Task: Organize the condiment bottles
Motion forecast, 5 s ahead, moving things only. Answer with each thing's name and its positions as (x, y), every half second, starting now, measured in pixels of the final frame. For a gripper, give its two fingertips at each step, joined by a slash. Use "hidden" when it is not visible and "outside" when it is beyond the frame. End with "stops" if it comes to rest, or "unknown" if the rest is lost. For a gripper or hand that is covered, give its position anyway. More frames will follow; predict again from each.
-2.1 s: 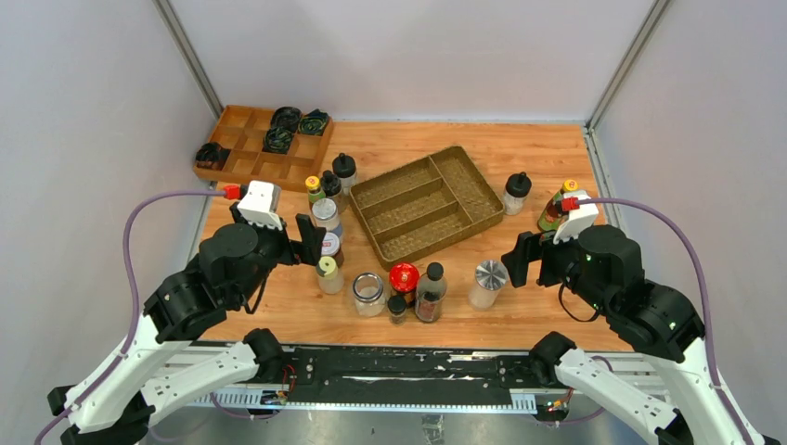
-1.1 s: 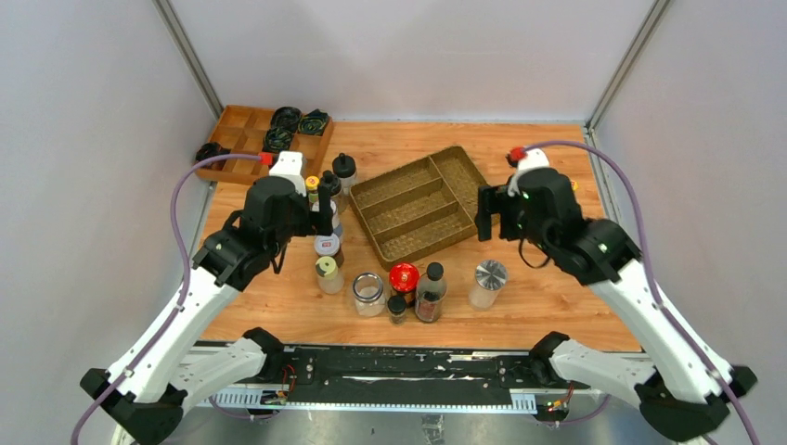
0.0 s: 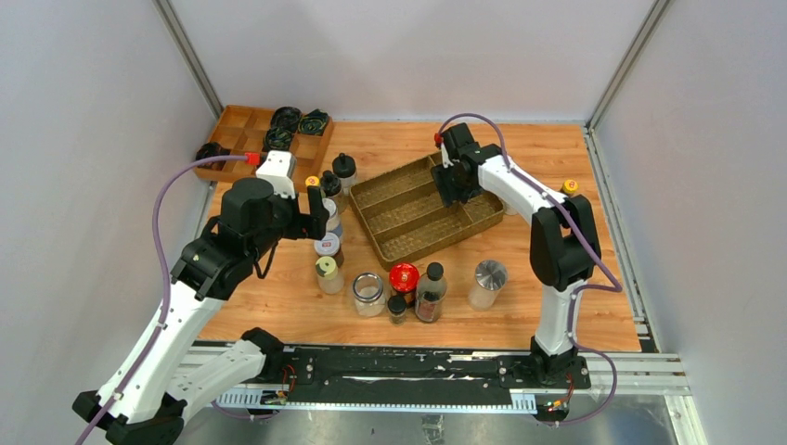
robot's left gripper: (288, 206)/(327, 211) (288, 211)/(328, 216) (288, 213)/(327, 219) (290, 219)/(328, 225) (289, 222)/(327, 227) (291, 222)/(330, 228) stops
robot's right gripper: (448, 204)/(468, 197) (443, 194)/(460, 189) (449, 188)/(449, 188) (465, 200)/(465, 200) (461, 203)/(461, 203) (456, 206)/(476, 204) (483, 180)/(509, 178) (513, 228)/(541, 227) (546, 220)/(577, 227) (553, 197)/(581, 206) (559, 193)/(576, 198)

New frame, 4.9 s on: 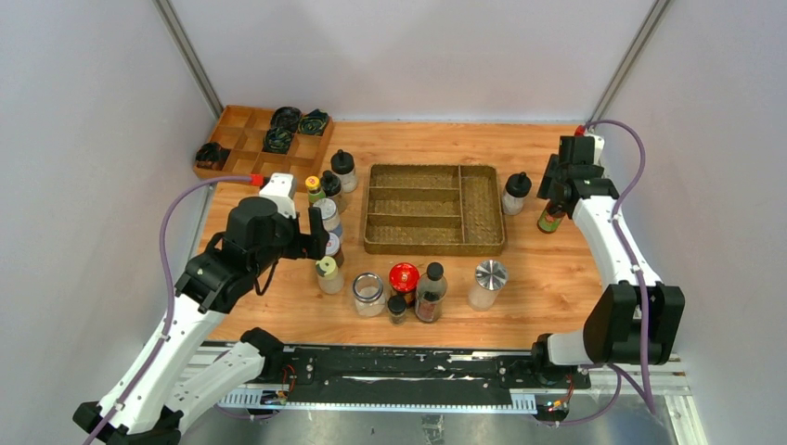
yellow-capped sauce bottle with green label: (557, 208) (561, 207) (565, 207) (533, 179) (481, 142) (456, 154) (446, 163) stops
robot's right gripper: (552, 193)/(577, 200) (561, 191)/(578, 196) (563, 189)/(576, 193) (564, 165)/(580, 169) (487, 118)/(502, 117) (455, 131)/(469, 129) (444, 137)/(456, 135) (441, 151)/(453, 149) (441, 150)/(458, 147) (460, 138)/(485, 133) (459, 280)/(485, 264)

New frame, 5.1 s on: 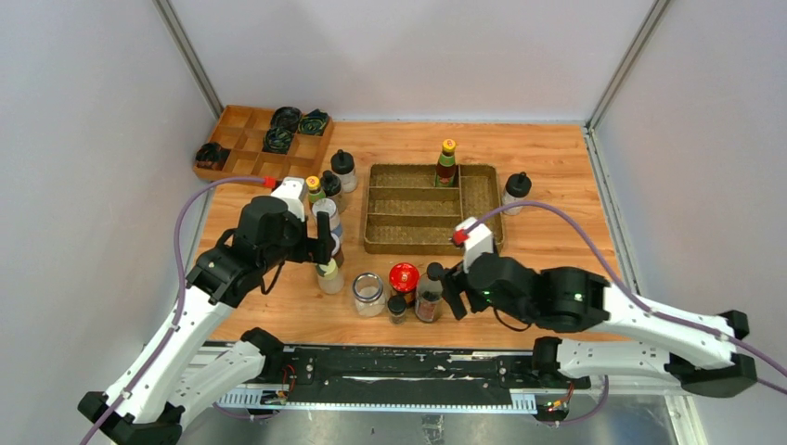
tall clear bottle with black cap: (430, 294) (429, 294) (432, 291) (432, 269) (423, 204) (424, 170) (424, 162) (423, 153) (426, 156) stops
robot's right gripper: (444, 292)/(471, 272) (415, 274)/(441, 257) (424, 267)/(436, 259) (412, 240)/(425, 232) (414, 158)/(428, 152) (416, 131)/(428, 127) (411, 112)/(423, 108) (417, 113)/(428, 109) (421, 121)/(432, 118) (424, 127)/(435, 123) (423, 127)/(445, 120)

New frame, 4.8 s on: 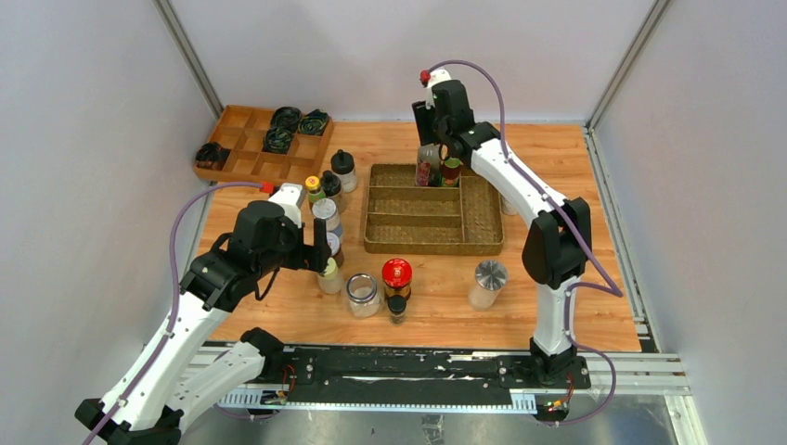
red-lidded sauce jar: (397, 280) (397, 280) (397, 280) (397, 280) hidden (397, 280) (397, 279) (396, 276) (391, 204) (400, 165) (402, 161)
robot's right gripper: (424, 130)/(442, 124) (438, 109)/(466, 102) (440, 234)/(465, 220) (427, 279)/(449, 260) (391, 299)/(411, 276) (385, 284)/(408, 262) (378, 275)/(402, 256) (381, 273)/(402, 256) (375, 186)/(401, 173) (389, 153)/(412, 144) (391, 148)/(415, 139)

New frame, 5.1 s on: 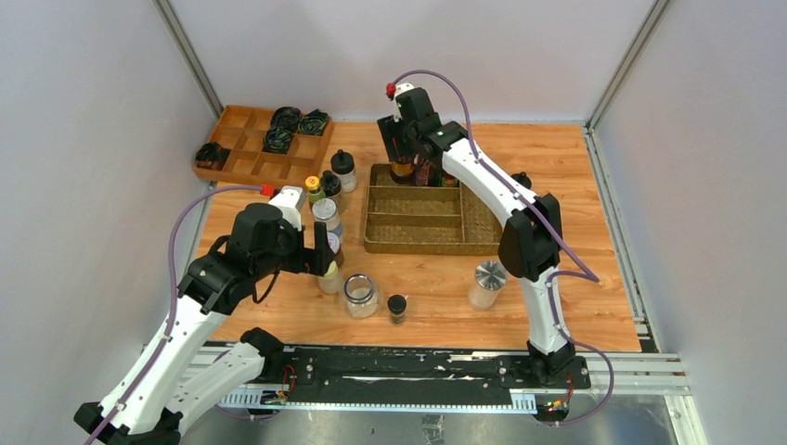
small black-capped spice jar: (397, 309) (397, 309) (397, 309) (397, 309) (397, 309) (397, 309) (397, 309) hidden hidden hidden (384, 160)
robot's right gripper: (391, 149)/(414, 140) (390, 155)/(412, 147) (393, 158)/(415, 150) (393, 160)/(416, 150) (390, 147)/(419, 136) (379, 260)/(404, 237) (395, 307)/(420, 283) (385, 318)/(400, 301) (380, 308)/(392, 296) (374, 278)/(387, 266) (376, 148)/(393, 141)

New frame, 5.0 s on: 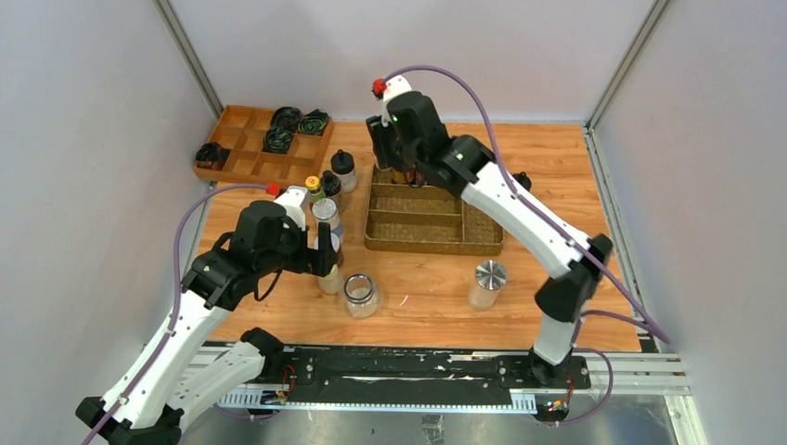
robot's right gripper: (377, 149)/(393, 142) (371, 144)/(385, 138) (371, 146)/(384, 140) (370, 150)/(382, 144) (379, 162)/(391, 156) (373, 163)/(395, 152) (391, 155)/(416, 143) (459, 207)/(490, 201) (445, 205)/(467, 199) (360, 149)/(371, 142) (377, 154)/(390, 146)

